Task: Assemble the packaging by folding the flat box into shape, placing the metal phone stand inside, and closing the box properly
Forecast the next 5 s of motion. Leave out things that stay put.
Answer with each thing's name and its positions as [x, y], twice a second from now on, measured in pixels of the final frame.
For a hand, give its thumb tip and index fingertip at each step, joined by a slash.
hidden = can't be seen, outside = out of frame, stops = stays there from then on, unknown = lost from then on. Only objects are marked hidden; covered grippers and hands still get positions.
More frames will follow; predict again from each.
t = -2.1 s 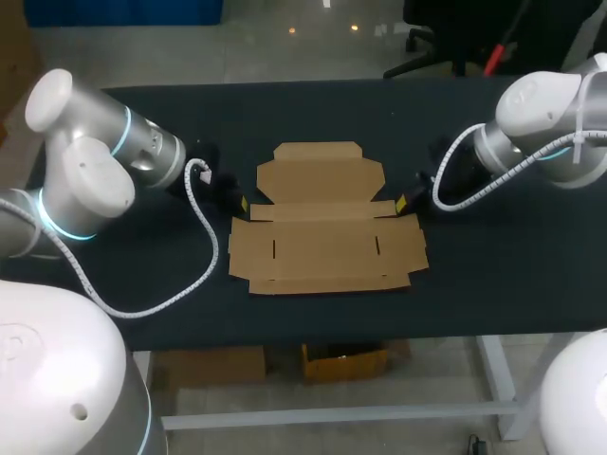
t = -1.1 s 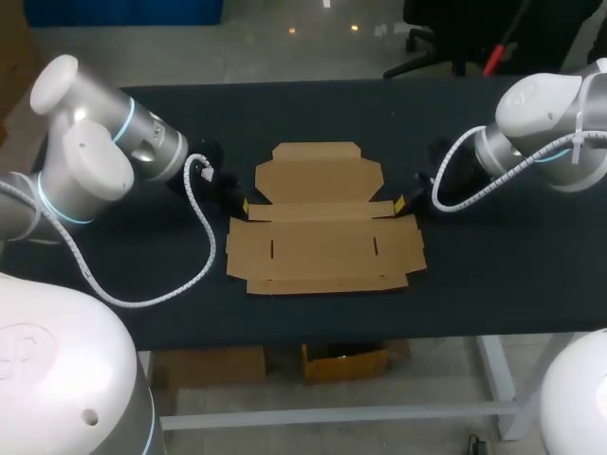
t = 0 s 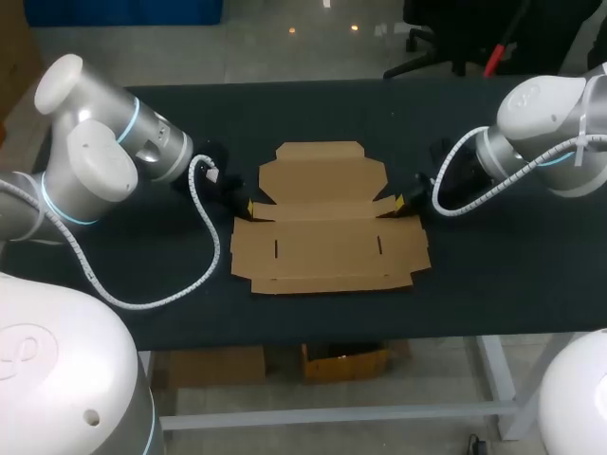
robot's left gripper: [248, 209] [249, 208] [252, 207] [254, 205] [257, 208] [256, 209] [258, 208] [262, 203] [264, 206] [271, 204] [275, 203]

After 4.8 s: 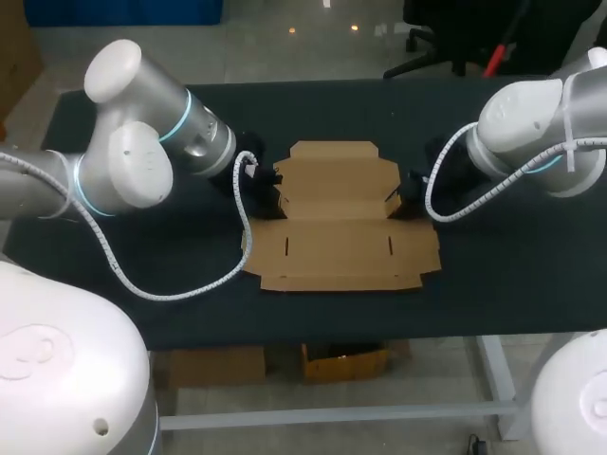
robot's left gripper: [275, 203] [277, 203] [283, 202] [286, 200] [291, 201] [294, 204] [297, 206] [299, 208] [293, 202] [276, 191] [261, 193]
robot's right gripper: [403, 208] [403, 206] [399, 201] [394, 202] [388, 202] [385, 206] [383, 208] [380, 210] [384, 205] [405, 204] [425, 206]

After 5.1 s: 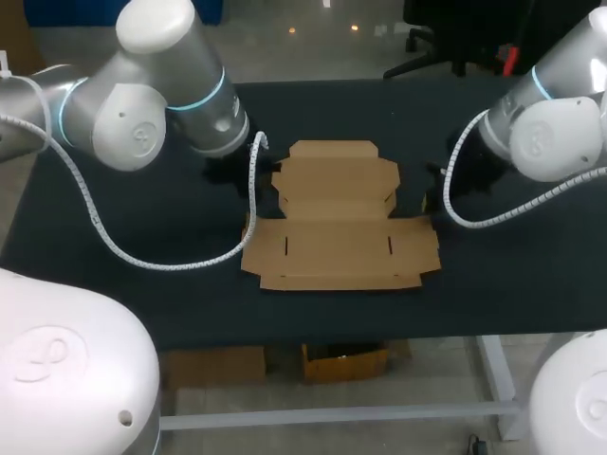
red and black hockey stick: [517, 39] [501, 38] [507, 39] [512, 39] [513, 39] [498, 39] [475, 38] [433, 39] [379, 40] [325, 41] [322, 41]
robot's left gripper: [257, 194] [242, 211] [239, 242] [232, 265] [226, 273] [230, 273] [232, 274] [238, 282] [244, 286] [249, 284] [249, 285]
robot's right gripper: [430, 207] [451, 219] [462, 245] [471, 269] [464, 281] [449, 282] [440, 283] [434, 281] [433, 282] stops

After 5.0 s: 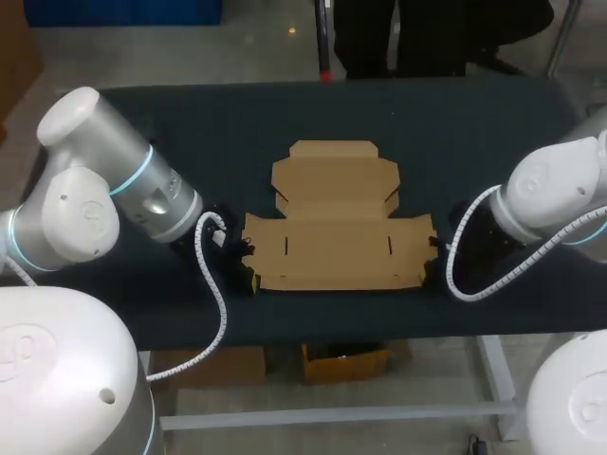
red and black hockey stick: [322, 41] [320, 41] [319, 41] [385, 39] [353, 41] [342, 41] [341, 41] [312, 41] [296, 41] [283, 42] [276, 42]
robot's left gripper: [249, 285] [249, 285] [249, 284] [253, 281] [254, 283] [254, 283] [253, 283] [255, 282] [256, 283] [259, 279] [261, 280]

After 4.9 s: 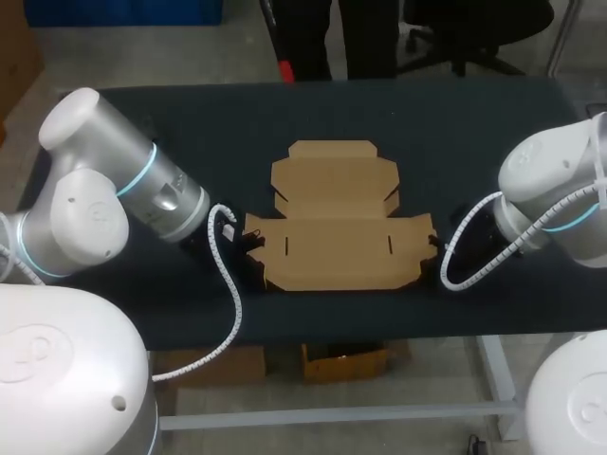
red and black hockey stick: [277, 42] [274, 42] [275, 42] [274, 42] [275, 42] [277, 42] [309, 41] [342, 40] [368, 33] [386, 17] [403, 1]
robot's left gripper: [260, 280] [263, 279] [267, 276] [268, 275] [273, 272] [274, 272] [279, 271] [286, 272] [290, 276] [292, 278] [295, 279]
robot's right gripper: [423, 280] [421, 278] [420, 276] [417, 272] [411, 269] [408, 269] [404, 269] [400, 270] [397, 274] [393, 279] [388, 279]

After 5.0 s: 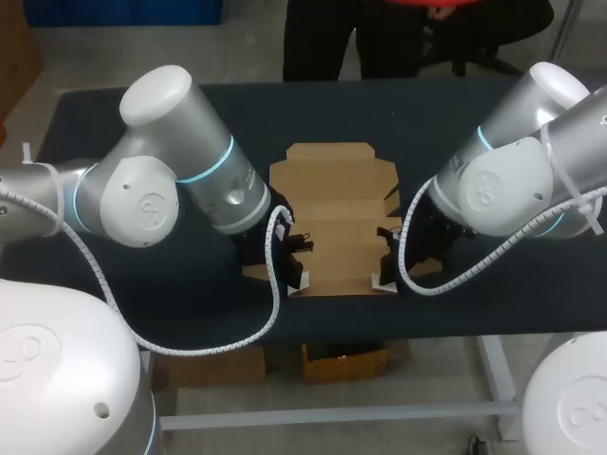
flat brown cardboard box: [339, 222] [340, 222] [340, 223] [340, 222] [340, 221] [340, 221] [340, 221] [340, 221] [340, 221] [340, 221] [313, 195]
red and black hockey stick: [403, 1] [403, 8] [403, 15] [386, 28] [370, 39] [308, 128] [329, 183] [267, 148] [248, 100] [230, 52] [238, 27]
hand on the left: outside outside [329, 5]/[311, 3] [332, 5]/[318, 4] [334, 3]/[319, 5] [312, 45]/[293, 58] [325, 88]/[305, 108] [267, 65]/[248, 76] outside outside outside
hand on the right: [430, 13]/[437, 18] [442, 8]/[449, 12] [454, 3]/[461, 7] [464, 3]/[470, 7] [471, 3]/[477, 7] outside outside [414, 18]/[424, 22] [381, 76]/[390, 82] [347, 134]/[357, 143] [294, 132]/[304, 141]
robot's left gripper: [295, 279] [300, 281] [302, 282] [301, 283] [300, 277] [286, 259] [266, 243] [246, 236] [226, 232] [210, 223] [201, 209]
robot's right gripper: [388, 279] [387, 281] [389, 283] [390, 285] [393, 277] [411, 268] [435, 263] [452, 261] [470, 260] [489, 255] [504, 244]

